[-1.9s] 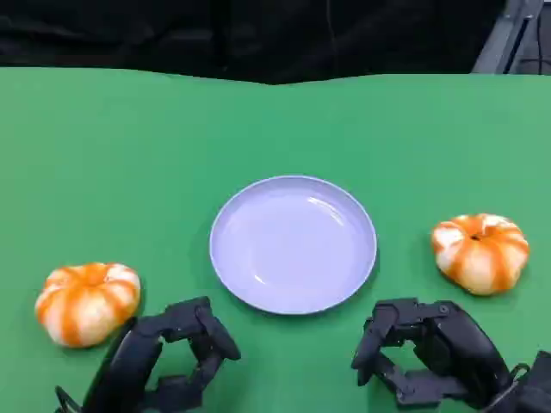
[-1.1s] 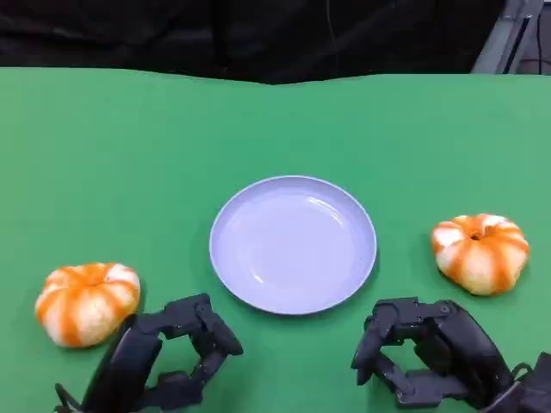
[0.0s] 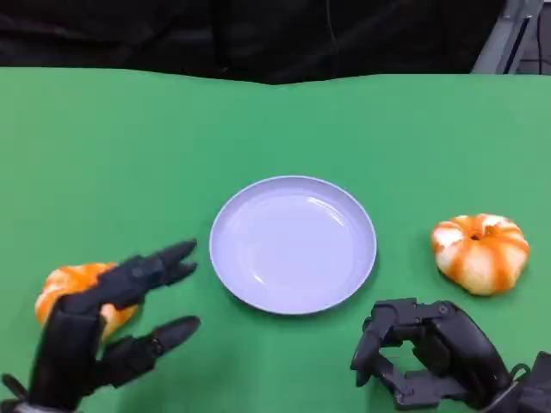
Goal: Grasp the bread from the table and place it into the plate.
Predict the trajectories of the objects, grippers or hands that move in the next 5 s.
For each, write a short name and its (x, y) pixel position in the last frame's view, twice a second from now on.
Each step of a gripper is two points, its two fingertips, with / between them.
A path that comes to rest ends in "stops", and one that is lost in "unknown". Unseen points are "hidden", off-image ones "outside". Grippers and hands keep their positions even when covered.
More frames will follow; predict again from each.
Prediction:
orange and white striped bread: (88, 304) (88, 304) (88, 304) (88, 304) (88, 303) (88, 302) (89, 301) (91, 297) (93, 293) stops
left gripper: (199, 321)/(195, 243) (160, 306)/(149, 219) (144, 307)/(130, 219) (115, 323)/(102, 234) (98, 340)/(85, 257) (105, 342)/(92, 264) (111, 340)/(100, 266) (112, 330)/(108, 262) (110, 324)/(112, 263) (108, 323)/(115, 264) (107, 325)/(111, 270)

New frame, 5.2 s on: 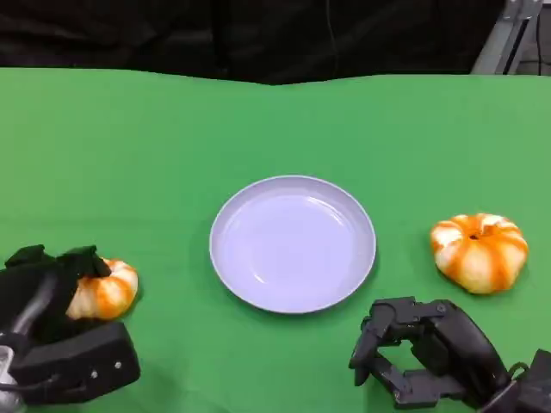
orange and white striped bread: (90, 290) (89, 289) (107, 259) (148, 237) (197, 219) (245, 212) (276, 209) (294, 212) (294, 221) (290, 233) (287, 248)
left gripper: (108, 325)/(109, 273) (105, 327)/(106, 274) (122, 300)/(122, 246) (161, 280)/(163, 227) (207, 265)/(212, 211) (251, 257)/(261, 204) (279, 251)/(293, 199) (294, 249)/(312, 202) (291, 252)/(313, 210) (293, 246)/(312, 196) (304, 232)/(315, 167)
right gripper: (368, 357)/(352, 367) (368, 357)/(351, 367) (367, 356)/(351, 365) (366, 355)/(350, 365) (366, 355)/(350, 365) (365, 355)/(348, 365) (363, 357)/(346, 366) (360, 359)/(342, 370) stops

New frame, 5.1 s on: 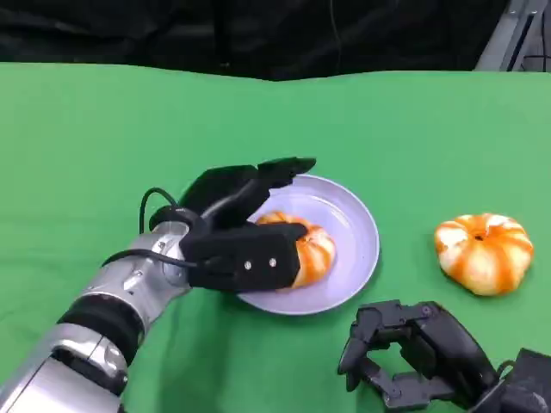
left gripper: (307, 229)/(315, 161) (294, 190)/(301, 121) (258, 205)/(261, 125) (223, 221)/(221, 129) (205, 272)/(202, 180) (198, 321)/(198, 234) (194, 349)/(199, 273) (195, 351)/(202, 287) (190, 344)/(206, 309) (183, 349)/(210, 351) (189, 360)/(214, 368)

